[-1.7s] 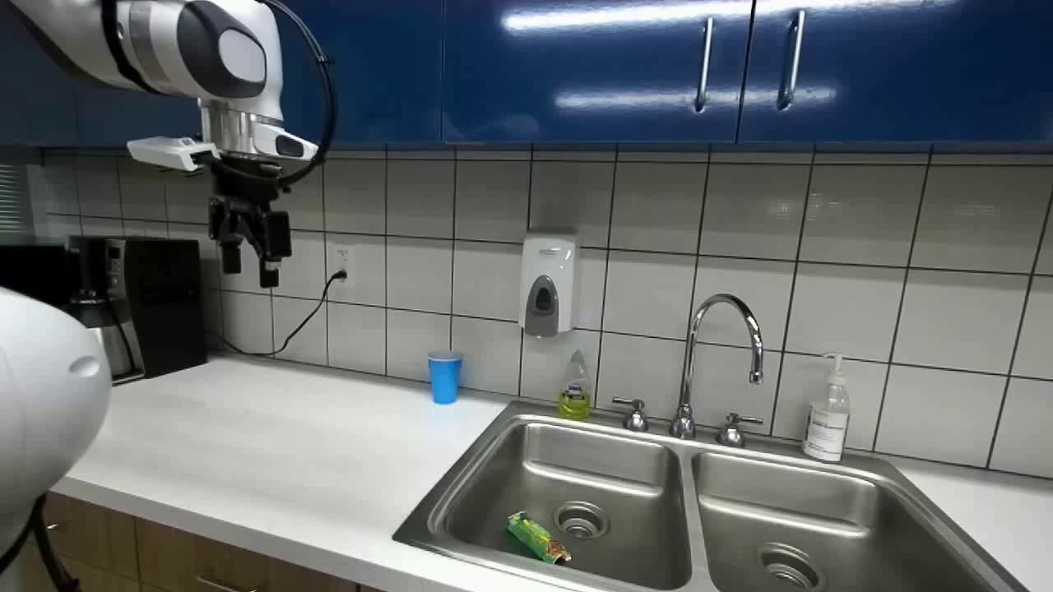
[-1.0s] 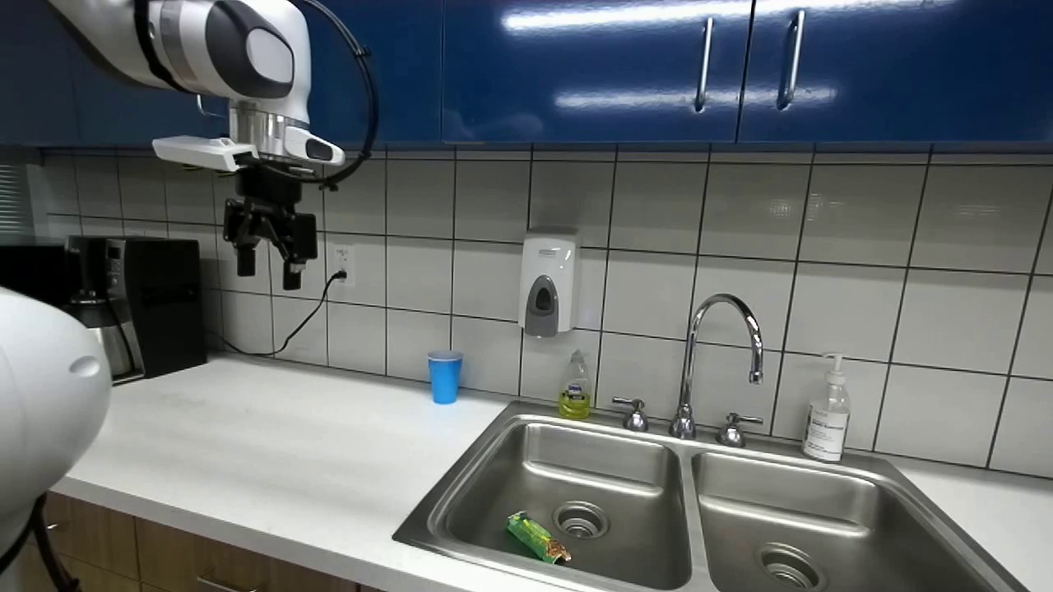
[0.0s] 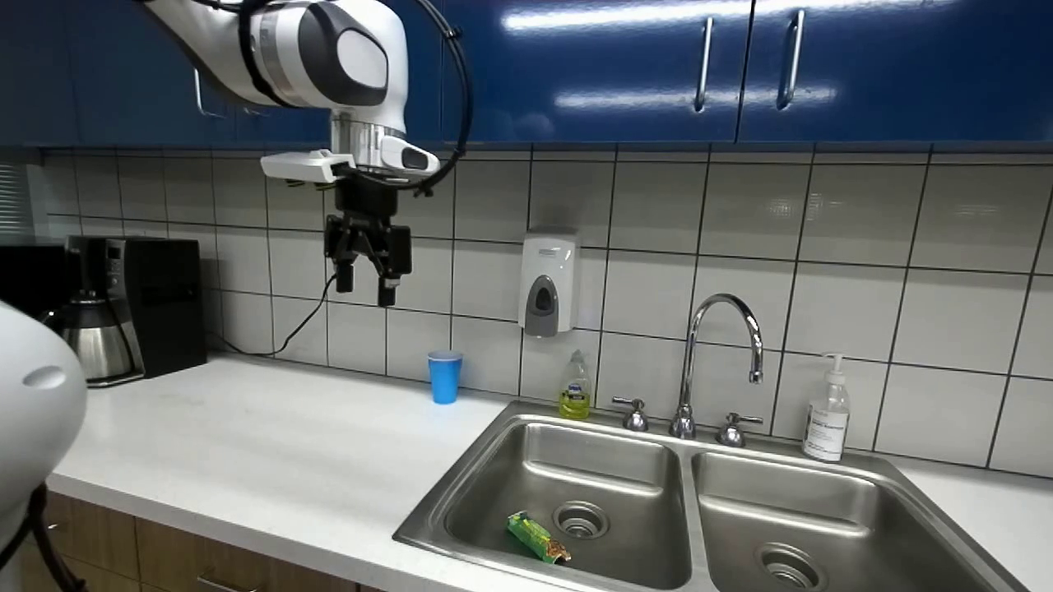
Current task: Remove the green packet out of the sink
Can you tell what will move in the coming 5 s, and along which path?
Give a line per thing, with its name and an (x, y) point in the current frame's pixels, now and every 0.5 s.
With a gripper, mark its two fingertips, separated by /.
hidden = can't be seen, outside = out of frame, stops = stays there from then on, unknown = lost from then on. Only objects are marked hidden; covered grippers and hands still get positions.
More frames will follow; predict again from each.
gripper: (387, 305)/(346, 293) (446, 348)/(407, 332) (486, 395)/(449, 377) (510, 435)/(475, 416) (533, 467)/(499, 446) (550, 490)/(515, 468) (555, 516)/(520, 494) (557, 523)/(522, 500) (557, 523)/(522, 500) (560, 523)/(519, 507) (563, 530)/(516, 521)

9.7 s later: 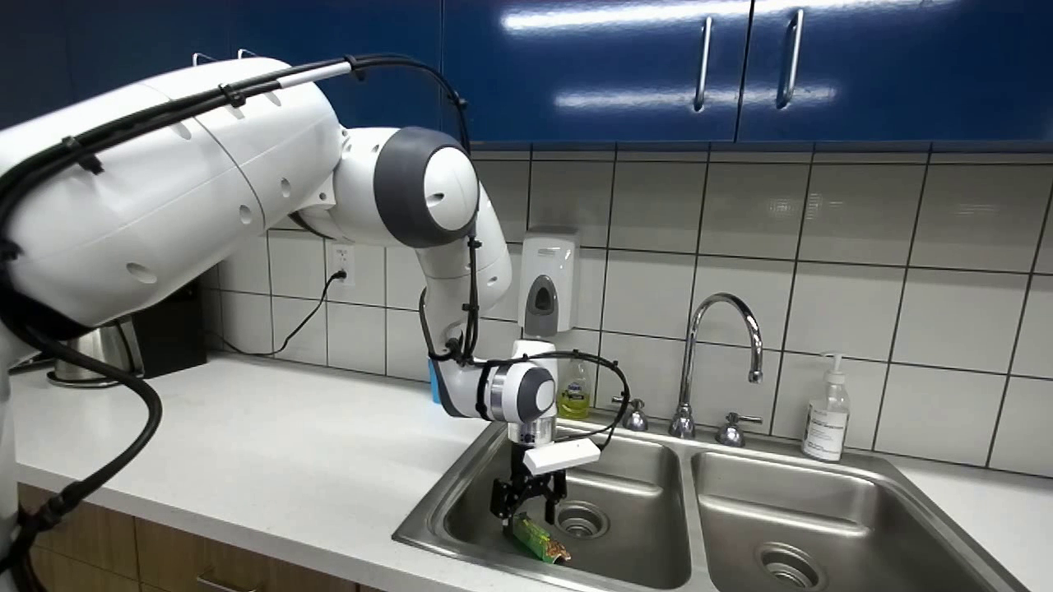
green snack packet: (538, 538) (538, 538) (538, 538) (538, 538) (537, 541) (537, 542) (544, 534) (550, 513) (543, 498) (528, 486) (514, 471)
gripper: (548, 523)/(511, 538) (546, 525)/(510, 540) (545, 528)/(509, 544) (544, 532)/(508, 547) (536, 541)/(520, 548) (536, 542)/(520, 548) (543, 533)/(527, 538) (552, 507)/(536, 512) (547, 497)/(528, 500) (538, 482)/(519, 483) (527, 466)/(507, 466)

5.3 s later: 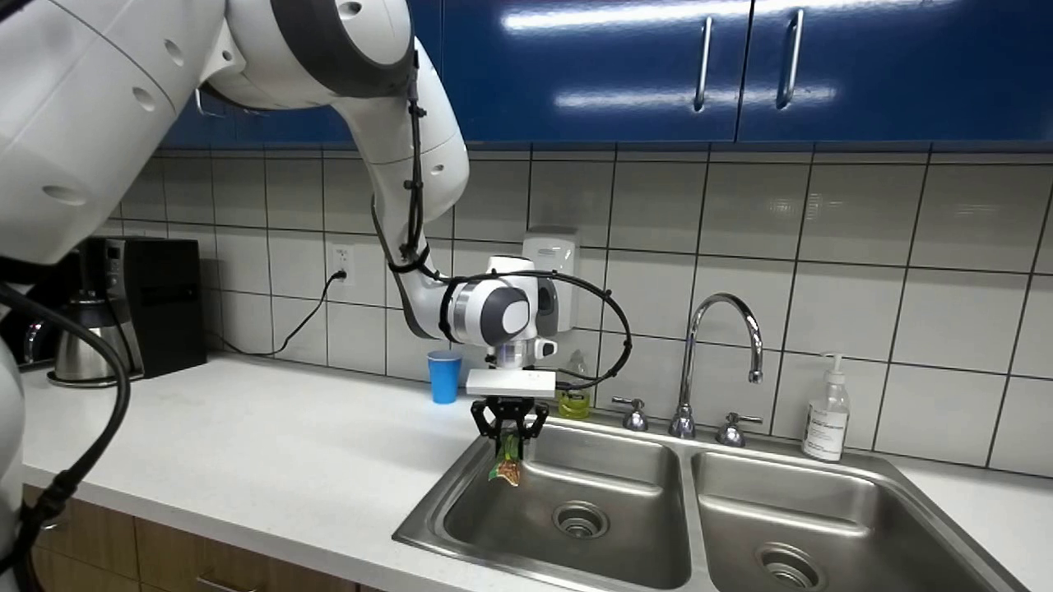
green snack packet: (507, 460) (478, 459) (447, 457) (416, 456) (407, 455) stops
gripper: (520, 457)/(500, 457) (491, 455)/(472, 456) (451, 455)/(432, 458) (420, 455)/(401, 460) (408, 454)/(389, 460) (417, 452)/(373, 466) (418, 451)/(373, 466) (422, 441)/(377, 455) (421, 429)/(376, 443) (435, 435)/(386, 439) (438, 440)/(391, 435)

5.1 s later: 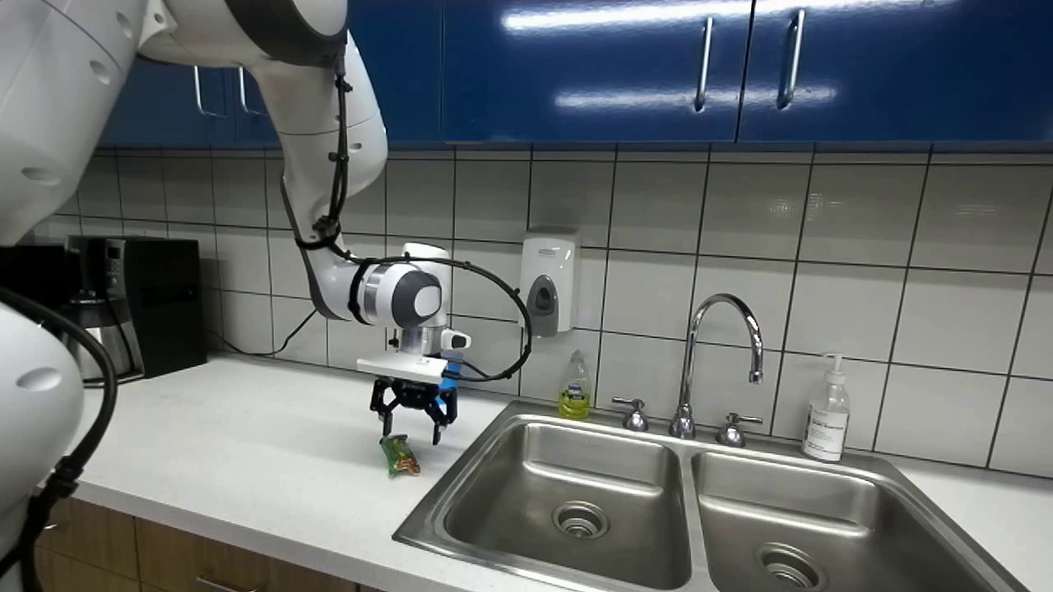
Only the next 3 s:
gripper: (436, 441)/(390, 435) (417, 454)/(369, 447) (394, 462)/(345, 453) (378, 463)/(329, 453) (370, 451)/(319, 443) (369, 432)/(317, 424) (369, 420)/(317, 412)

